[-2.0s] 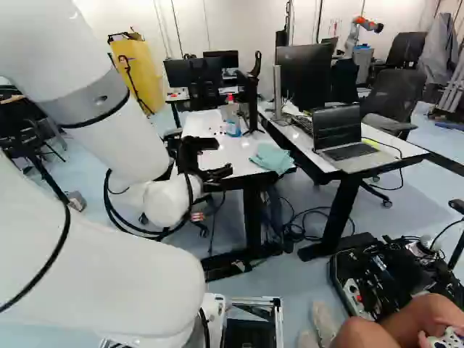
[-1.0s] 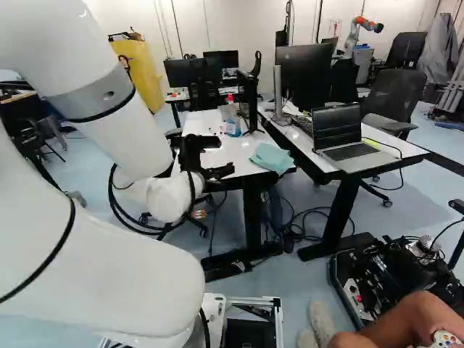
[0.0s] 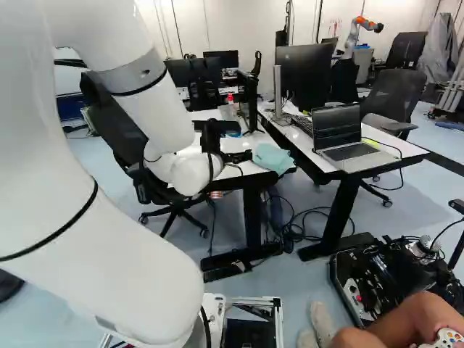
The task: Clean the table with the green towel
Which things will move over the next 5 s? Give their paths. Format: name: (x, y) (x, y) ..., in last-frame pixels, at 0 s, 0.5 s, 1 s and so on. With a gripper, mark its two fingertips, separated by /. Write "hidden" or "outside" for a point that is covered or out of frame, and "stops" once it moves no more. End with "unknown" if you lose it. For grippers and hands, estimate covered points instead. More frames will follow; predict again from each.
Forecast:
robot's right gripper: (220, 151)/(251, 153) (232, 147)/(262, 150) (243, 145)/(272, 149) (254, 144)/(282, 148) (260, 144)/(288, 149) (264, 146)/(291, 151) (264, 149)/(290, 154) (263, 152)/(290, 157) (263, 154)/(289, 159) (263, 154)/(289, 160) (273, 156)/(280, 158)

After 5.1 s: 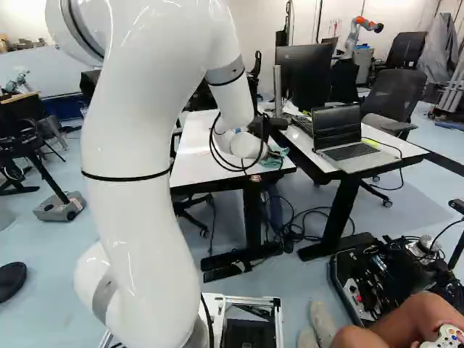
green towel: (271, 156) (269, 154) (265, 148) (255, 146) (246, 144) (237, 141) (230, 137) (225, 135) (222, 135) (222, 139) (223, 141)
robot's right gripper: (274, 157)/(279, 158) (274, 154)/(279, 155) (269, 145)/(274, 146) (259, 144)/(264, 144) (250, 141)/(255, 142) (242, 138)/(246, 139) (234, 137)/(238, 137) (227, 135)/(231, 135) (224, 135)/(228, 135) (225, 140)/(229, 140) (225, 141)/(229, 141)

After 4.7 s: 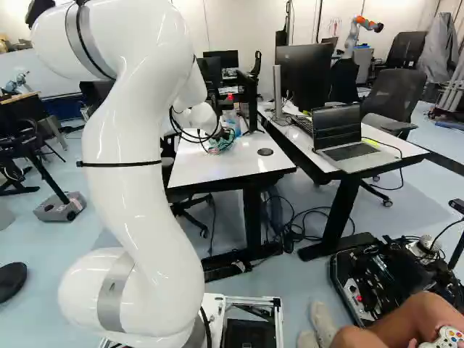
green towel: (223, 141) (223, 141) (223, 142) (223, 143) (222, 145) (221, 146) (221, 146) (219, 146) (213, 146) (205, 147) (199, 150)
robot's right gripper: (225, 141)/(229, 141) (225, 141)/(229, 141) (225, 143)/(229, 143) (224, 144)/(229, 144) (224, 146)/(229, 146) (224, 146)/(229, 146) (224, 148)/(229, 148) (223, 147)/(228, 147) (215, 146)/(220, 146) (206, 147)/(211, 146) (201, 150)/(205, 150)

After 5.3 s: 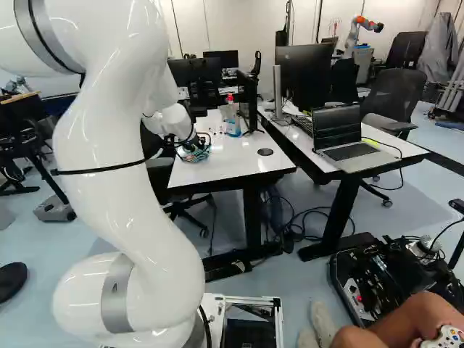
green towel: (196, 152) (202, 155) (210, 153) (210, 149) (203, 150) (195, 150) (195, 152) (200, 155) (207, 155) (207, 155) (200, 158)
robot's right gripper: (200, 153)/(205, 153) (207, 155)/(212, 155) (215, 152)/(220, 152) (215, 148)/(219, 148) (206, 148)/(210, 148) (197, 150)/(202, 149) (196, 154)/(201, 153) (205, 155)/(209, 154) (214, 154)/(218, 154) (212, 151)/(217, 151) (203, 155)/(208, 155)

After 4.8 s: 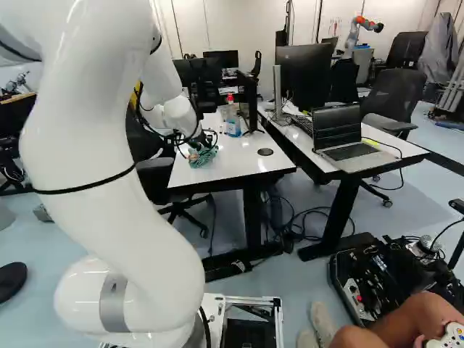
green towel: (204, 157) (193, 161) (189, 163) (193, 162) (202, 159) (214, 155) (225, 152) (236, 151) (247, 150) (258, 150) (268, 150)
robot's right gripper: (207, 152)/(212, 152) (196, 158)/(202, 158) (193, 159)/(198, 159) (195, 158)/(200, 158) (206, 154)/(211, 154) (218, 151)/(223, 151) (229, 149)/(234, 150) (240, 147)/(245, 148) (251, 147)/(256, 148) (262, 147)/(266, 148) (273, 148)/(278, 149)

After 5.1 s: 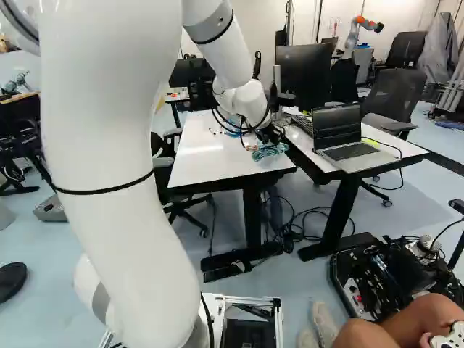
green towel: (270, 150) (271, 161) stops
robot's right gripper: (273, 148)/(278, 149) (268, 146)/(283, 150) (262, 143)/(289, 150) (261, 143)/(289, 151) (256, 144)/(284, 151) (247, 146)/(275, 152) (233, 150)/(261, 154) (217, 157)/(247, 159) (206, 162)/(237, 163) (199, 166)/(231, 166) (198, 167)/(230, 167)

